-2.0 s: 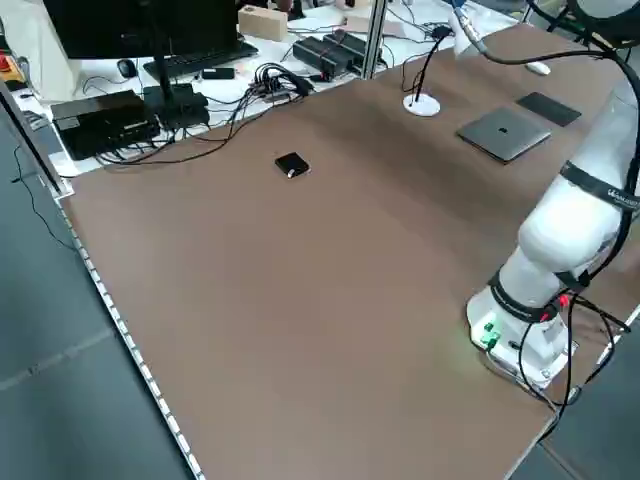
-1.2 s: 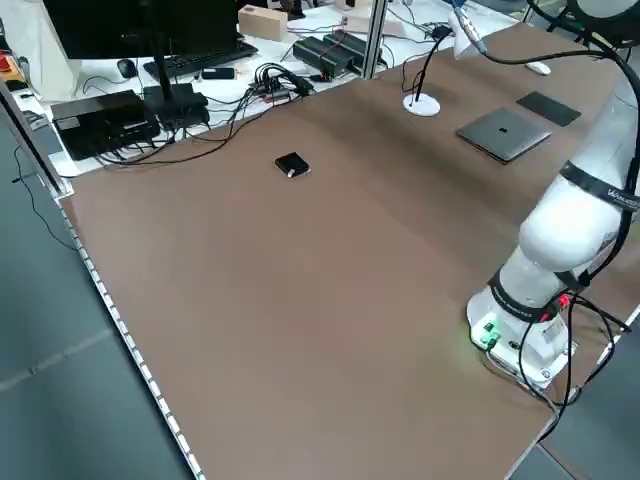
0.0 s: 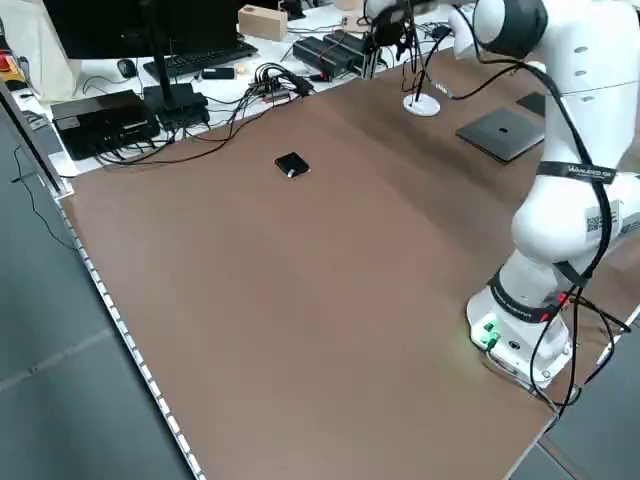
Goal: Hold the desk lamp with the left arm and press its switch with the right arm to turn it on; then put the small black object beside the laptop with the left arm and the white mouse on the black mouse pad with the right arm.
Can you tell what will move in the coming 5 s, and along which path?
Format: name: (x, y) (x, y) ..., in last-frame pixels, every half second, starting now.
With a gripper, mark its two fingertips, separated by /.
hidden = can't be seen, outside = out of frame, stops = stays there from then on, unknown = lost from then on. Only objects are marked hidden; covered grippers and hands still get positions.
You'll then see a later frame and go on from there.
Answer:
left gripper: (372, 60)/(399, 58) (392, 77)/(417, 81) (402, 84)/(426, 92) (409, 90)/(433, 100) (413, 93)/(435, 103) (415, 94)/(433, 102) (416, 94)/(431, 101) stops
right gripper: outside outside outside (458, 79)/(464, 82) (449, 85)/(454, 88) (436, 93)/(440, 95) (433, 96)/(437, 98) (431, 98)/(435, 100) (437, 86)/(442, 88) (459, 53)/(464, 55) outside

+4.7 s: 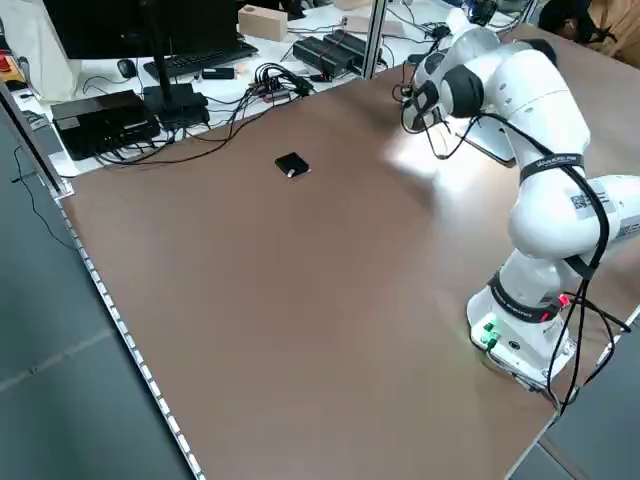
left gripper: (417, 94)/(426, 99) (411, 93)/(429, 101) (400, 91)/(425, 100) (371, 87)/(397, 90) (342, 83)/(368, 79) (310, 97)/(336, 89) (279, 134)/(306, 124) (278, 153)/(304, 142) (278, 164)/(303, 152) (279, 168)/(304, 156) (280, 172)/(304, 161)
right gripper: (467, 40)/(473, 42) outside outside outside outside outside outside (526, 53)/(548, 61) (527, 56)/(547, 62) (529, 62)/(546, 63) (531, 67)/(544, 65)

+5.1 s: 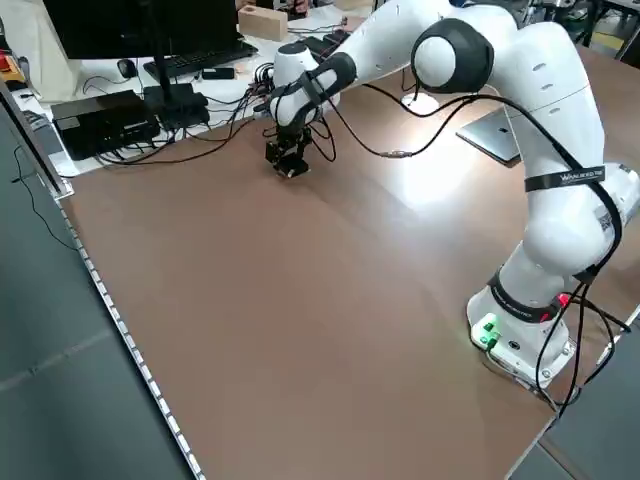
small black box: (292, 165) (292, 165) (292, 165) (308, 160) (336, 152) (363, 143) (389, 145) (415, 152) (441, 160) (451, 163) (450, 162)
left gripper: (280, 173)/(304, 162) (282, 172)/(303, 162) (283, 171)/(303, 161) (300, 164)/(319, 157) (327, 155)/(347, 150) (353, 146)/(374, 143) (380, 146)/(400, 145) (406, 154)/(426, 153) (432, 161)/(452, 161) (436, 159)/(456, 157) (427, 150)/(447, 144)
right gripper: (531, 68)/(544, 65) (535, 66)/(548, 63) (540, 78)/(553, 75) (545, 83)/(559, 80) (549, 83)/(566, 79) (553, 83)/(572, 79) outside outside outside outside outside

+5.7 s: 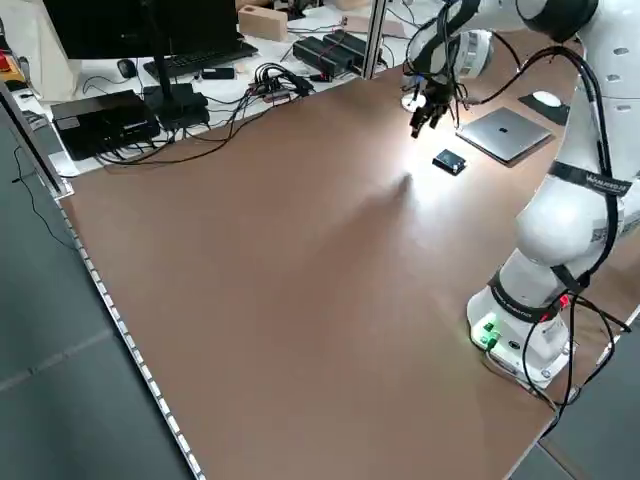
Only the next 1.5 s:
left gripper: (414, 137)/(433, 127) (388, 82)/(412, 76) (363, 37)/(391, 32) (349, 18)/(380, 12)

